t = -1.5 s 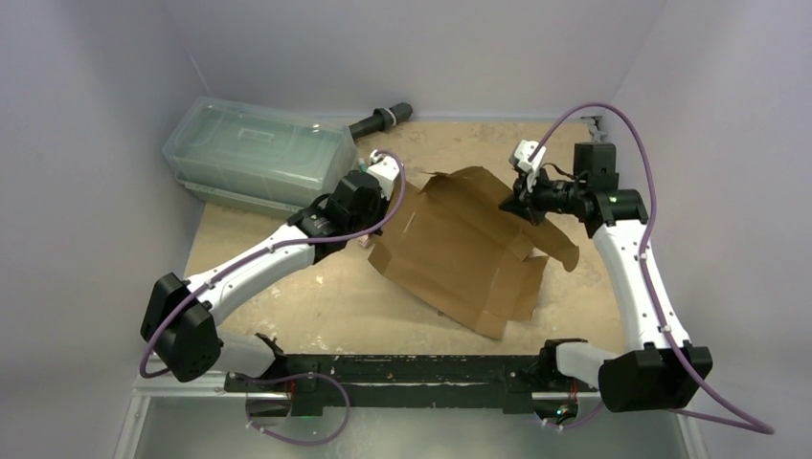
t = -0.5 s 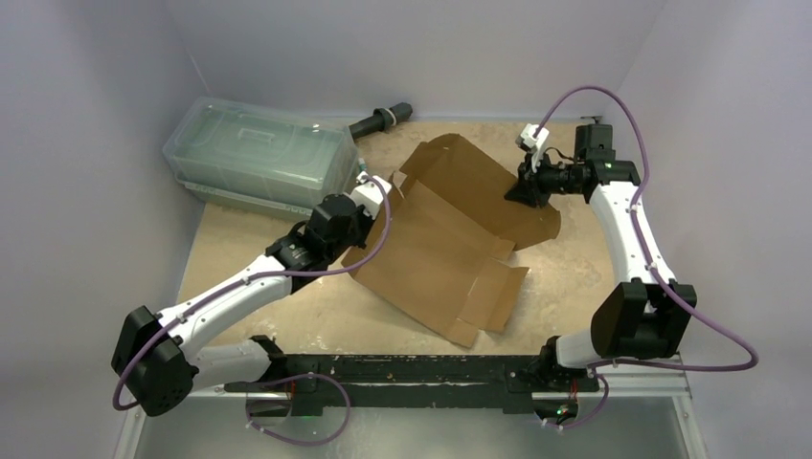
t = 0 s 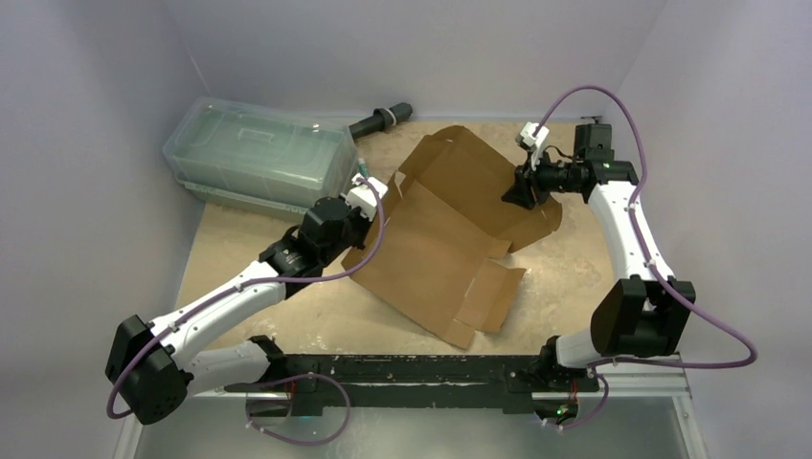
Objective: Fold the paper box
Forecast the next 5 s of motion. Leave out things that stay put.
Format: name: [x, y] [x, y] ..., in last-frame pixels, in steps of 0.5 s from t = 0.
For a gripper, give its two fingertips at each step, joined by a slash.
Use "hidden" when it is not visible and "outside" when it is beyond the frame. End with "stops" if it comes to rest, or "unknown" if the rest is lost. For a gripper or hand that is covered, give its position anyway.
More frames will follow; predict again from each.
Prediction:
brown cardboard box: [448, 235] [447, 233] [447, 231] [449, 228] [452, 226] [451, 225] [450, 221] [449, 216] [452, 223] [457, 244] [457, 250]
robot's left gripper: [370, 215]/[370, 216] [369, 216]/[370, 216] [363, 212]/[372, 217] [320, 209]/[350, 213] [341, 271]/[342, 271] [375, 273]/[376, 272] [392, 250]/[392, 249] [395, 243]/[396, 242] [391, 246]/[394, 244] [372, 266]/[378, 263] [347, 253]/[363, 252]
robot's right gripper: [502, 197]/[509, 185] [504, 188]/[505, 187] [511, 185]/[512, 184] [521, 184]/[522, 183] [525, 179]/[525, 179] [522, 185]/[522, 184] [519, 187]/[519, 186] [515, 214]/[515, 213] [517, 210]/[517, 209] [512, 219]/[512, 219] [513, 212]/[513, 211]

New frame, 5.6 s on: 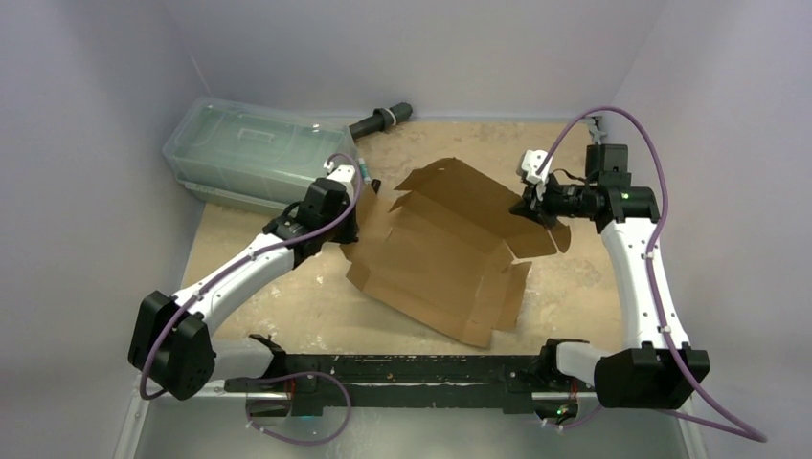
brown cardboard box: [450, 250] [457, 223] [469, 190] [472, 175] [466, 184] [464, 185] [465, 179] [458, 195] [456, 202] [455, 209] [455, 210]
robot's left gripper: [354, 228]/[356, 228] [365, 210]/[365, 210] [393, 180]/[394, 181] [396, 186]/[396, 186] [386, 217]/[387, 217] [391, 229]/[397, 232] [364, 241]/[385, 248] [343, 227]/[368, 236] [363, 220]/[386, 235] [366, 215]/[388, 228] [369, 210]/[392, 223]
robot's right gripper: [511, 209]/[511, 208] [516, 185]/[516, 184] [523, 155]/[523, 154] [512, 158]/[513, 157] [493, 204]/[493, 203] [495, 210]/[495, 209] [495, 219]/[495, 218] [495, 226]/[495, 225] [494, 243]/[493, 242] [492, 255]/[492, 254] [489, 250]/[489, 249]

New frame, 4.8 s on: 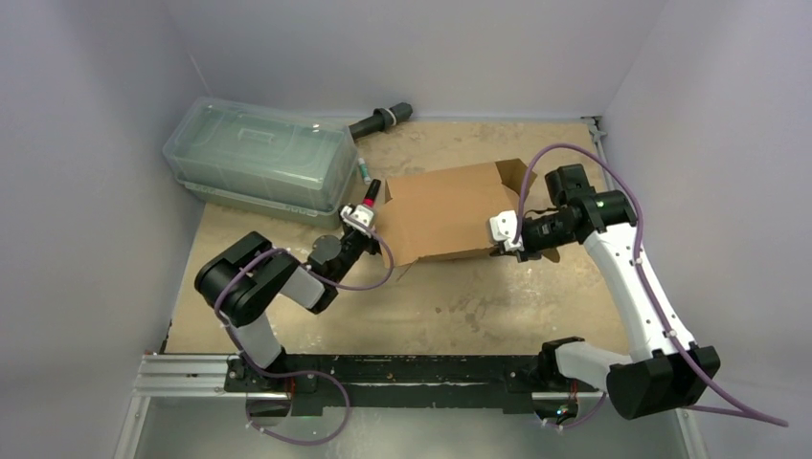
brown cardboard box: [454, 213] [457, 203] [460, 196] [460, 192] [459, 188] [457, 188] [456, 189] [453, 187] [449, 175] [448, 166] [449, 164]
robot's left gripper: [371, 208]/[394, 221] [364, 207]/[390, 221] [372, 194]/[399, 208] [379, 185]/[403, 198] [395, 177]/[398, 179] [386, 189]/[397, 196] [346, 209]/[374, 226] [352, 208]/[381, 224] [355, 210]/[382, 226] [348, 166]/[379, 188] [380, 162]/[389, 171]
robot's right gripper: [490, 253]/[490, 252] [487, 241]/[487, 240] [485, 235]/[485, 234] [484, 233]/[484, 232] [482, 229]/[481, 228] [481, 219]/[481, 218] [483, 216]/[483, 216] [482, 224]/[482, 224] [475, 205]/[475, 204] [473, 194]/[473, 193] [474, 192]/[474, 191]

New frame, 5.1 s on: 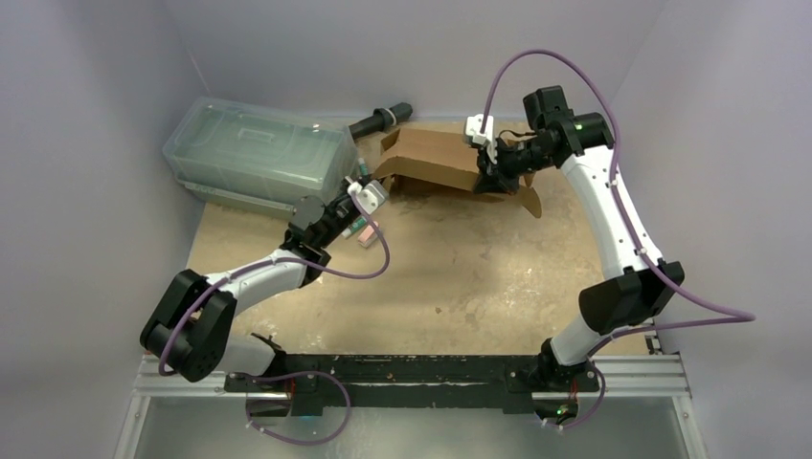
brown cardboard box: [449, 164] [451, 164] [453, 162] [452, 159] [453, 157] [457, 155] [456, 172] [454, 210] [446, 253] [448, 279] [443, 258]
robot's left gripper: [386, 169]/[387, 170] [389, 170]/[389, 170] [391, 169]/[391, 170] [389, 166]/[390, 166] [353, 173]/[375, 189] [339, 185]/[361, 197] [324, 188]/[347, 198] [317, 195]/[340, 204] [336, 224]/[355, 231] [313, 232]/[336, 232] [326, 243]/[353, 241]
robot's right gripper: [473, 190]/[473, 189] [478, 182]/[482, 163] [483, 175]/[488, 151] [482, 167]/[482, 165] [488, 141]/[488, 139] [497, 134]/[497, 133] [518, 140]/[518, 139] [529, 165]/[529, 164] [498, 212]/[498, 211] [506, 217]/[506, 216] [503, 199]/[504, 198]

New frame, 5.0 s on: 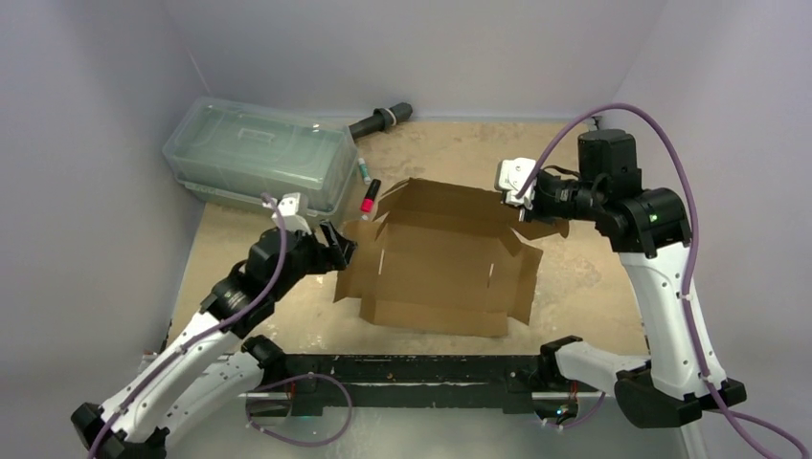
brown cardboard box: [443, 256] [444, 247] [450, 232] [452, 222] [445, 240] [440, 268] [440, 225] [444, 195] [451, 196] [453, 197] [458, 200]
robot's left gripper: [327, 245]/[354, 243] [349, 247]/[350, 247] [380, 219]/[380, 219] [373, 237]/[374, 238] [360, 233]/[385, 246] [307, 234]/[332, 232] [295, 238]/[323, 228] [298, 247]/[327, 237] [304, 239]/[331, 236] [329, 206]/[345, 208] [349, 195]/[364, 199]
robot's right gripper: [503, 199]/[503, 198] [506, 191]/[506, 189] [506, 184]/[506, 183] [499, 222]/[500, 220] [499, 223]/[499, 222] [499, 229]/[499, 227] [507, 160]/[507, 159] [501, 199]/[501, 198] [506, 204]/[507, 203] [510, 206]/[510, 205] [519, 194]/[519, 193]

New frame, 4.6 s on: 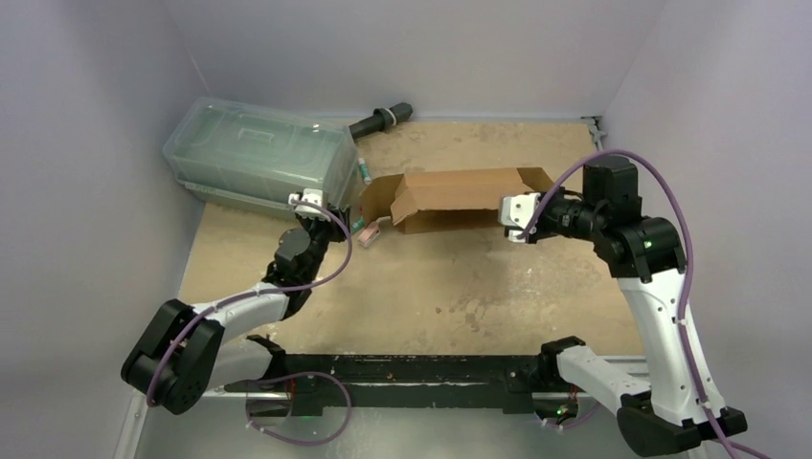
brown cardboard box: [453, 199] [459, 200] [466, 195] [466, 195] [467, 195] [469, 193] [469, 193] [469, 189] [468, 187] stops
robot's left gripper: [331, 202]/[347, 204] [357, 193]/[372, 198] [378, 179]/[392, 186] [380, 181]/[396, 191] [376, 174]/[393, 187] [386, 176]/[401, 194] [397, 179]/[413, 199] [392, 178]/[414, 193] [387, 178]/[411, 193] [384, 178]/[411, 193] [380, 182]/[408, 197]
robot's right gripper: [512, 204]/[512, 202] [520, 192]/[520, 191] [520, 189]/[520, 188] [521, 185]/[521, 183] [519, 189]/[519, 187] [517, 193]/[517, 192] [513, 194]/[513, 193] [511, 197]/[511, 196] [508, 198]/[508, 197] [503, 200]/[504, 199] [498, 206]/[498, 205]

